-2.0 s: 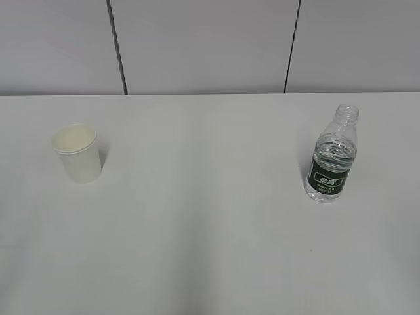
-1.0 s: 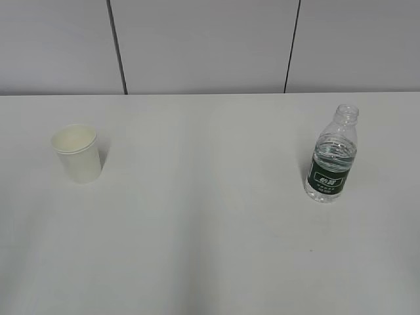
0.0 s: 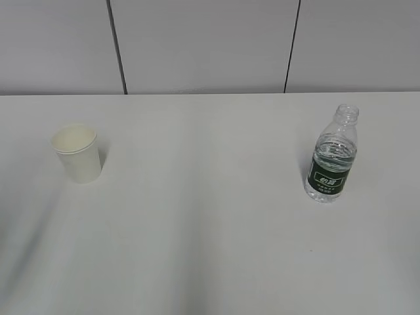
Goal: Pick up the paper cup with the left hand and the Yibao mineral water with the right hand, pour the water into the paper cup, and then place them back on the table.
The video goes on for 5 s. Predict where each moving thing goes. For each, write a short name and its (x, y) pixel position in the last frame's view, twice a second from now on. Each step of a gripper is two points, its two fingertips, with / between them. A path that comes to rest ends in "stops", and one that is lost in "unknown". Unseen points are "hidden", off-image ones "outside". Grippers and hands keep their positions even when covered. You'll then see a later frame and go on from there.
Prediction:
white paper cup: (77, 154) (77, 154) (77, 154) (77, 154) (77, 154) (77, 154) (77, 153) (77, 153) (77, 152) (95, 130) (127, 136)
robot's left gripper: outside outside (2, 174)/(41, 180) (39, 173)/(77, 181) (54, 168)/(90, 174) (64, 156)/(98, 161) (68, 153)/(102, 158) (73, 155)/(100, 159) (78, 155)/(99, 159) (91, 126)/(111, 131) (135, 139)/(154, 150)

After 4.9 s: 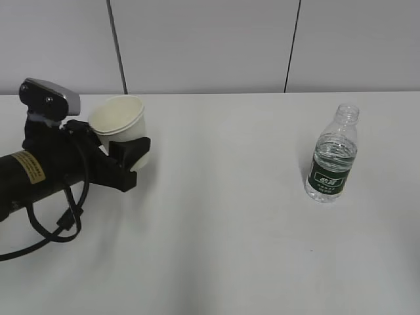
white paper cup: (122, 133) (149, 150) (148, 150) (148, 150) (148, 150) (148, 150) (148, 150) (148, 151) (148, 151) (148, 154) (151, 160)
clear water bottle with green label: (332, 157) (332, 157) (332, 157) (332, 157) (332, 157) (332, 157) (332, 157) (333, 156) (333, 156) (322, 152) (280, 135)
robot's left gripper: (125, 135)/(145, 145) (152, 151)/(171, 164) (152, 151)/(171, 163) (151, 151)/(170, 163) (151, 150)/(170, 163) (151, 151)/(170, 163) (150, 151)/(170, 164) (150, 152)/(170, 164) (150, 152)/(170, 164) (151, 155)/(170, 168) (154, 161)/(172, 174)
robot's right gripper: outside outside outside (381, 175)/outside (345, 173)/(382, 163) (323, 180)/(356, 171) (313, 176)/(344, 167) (308, 170)/(337, 160) (310, 168)/(331, 161) (303, 171)/(323, 161) (252, 150)/(270, 137)

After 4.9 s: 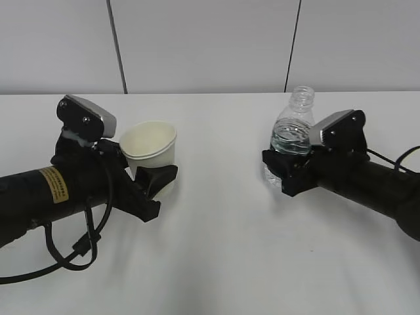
white paper cup: (150, 159) (153, 163) (155, 166) (156, 169) (156, 171) (156, 172) (156, 172) (156, 172) (155, 173) (155, 176) (156, 177)
clear water bottle with green label: (290, 139) (249, 121) (212, 106) (201, 106) (194, 106) (192, 108) (193, 104) (194, 102) stops
robot's left gripper: (152, 159)/(171, 172) (156, 164)/(174, 178) (157, 166)/(175, 180) (158, 168)/(176, 183) (157, 171)/(175, 186) (157, 171)/(174, 186) (157, 171)/(174, 186) (157, 171)/(174, 186) (156, 172)/(174, 187) (155, 175)/(173, 189) (156, 176)/(174, 191)
robot's right gripper: (267, 156)/(285, 143) (217, 129)/(235, 113) (197, 125)/(214, 108) (186, 126)/(202, 107) (180, 123)/(193, 99) (182, 123)/(190, 95) (187, 115)/(193, 87) (188, 110)/(192, 82) (192, 106)/(194, 79) (192, 102)/(194, 75) (193, 102)/(193, 75)

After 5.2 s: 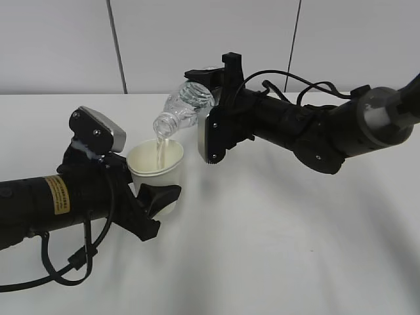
clear water bottle with green label: (193, 100) (193, 101) (193, 101) (193, 101) (193, 101) (193, 101) (193, 101) (193, 101) (192, 101) (192, 101) (198, 90)

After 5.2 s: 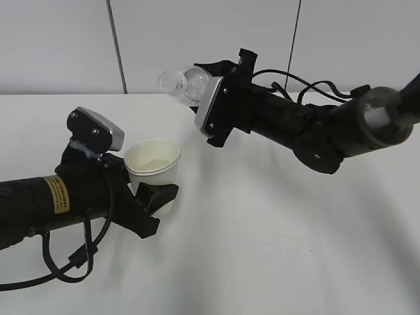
white paper cup: (153, 177) (144, 168) (134, 159) (125, 151) stops
clear water bottle with green label: (200, 87) (223, 92) (246, 98) (269, 103) (274, 102) (282, 102) (287, 115) (284, 129) stops
robot's left gripper: (154, 176)/(171, 191) (140, 157)/(160, 168) (120, 152)/(140, 159) (124, 153)/(143, 160) (114, 153)/(142, 161) (87, 157)/(120, 165) (53, 109)/(91, 115) (42, 105)/(81, 111) (42, 106)/(81, 112) (42, 108)/(81, 114) (53, 122)/(91, 129)
robot's right gripper: (191, 97)/(201, 70) (209, 87)/(230, 70) (240, 107)/(264, 95) (249, 121)/(273, 110) (249, 120)/(274, 109) (264, 114)/(290, 107) (265, 131)/(290, 126) (264, 138)/(288, 135) (262, 141)/(289, 137) (261, 153)/(294, 147) (270, 175)/(304, 168)

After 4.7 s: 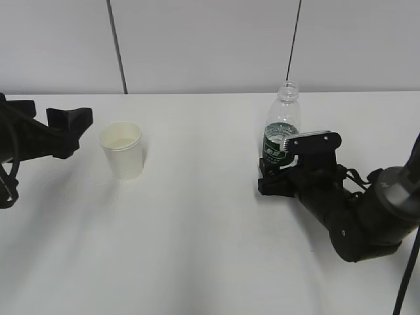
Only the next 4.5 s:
robot's left gripper: (46, 111)/(84, 117) (47, 120)/(86, 126) outside/(41, 156) outside outside stops
robot's right gripper: (264, 165)/(297, 158) (275, 160)/(310, 153) (299, 170)/(335, 161) (407, 218)/outside outside stops

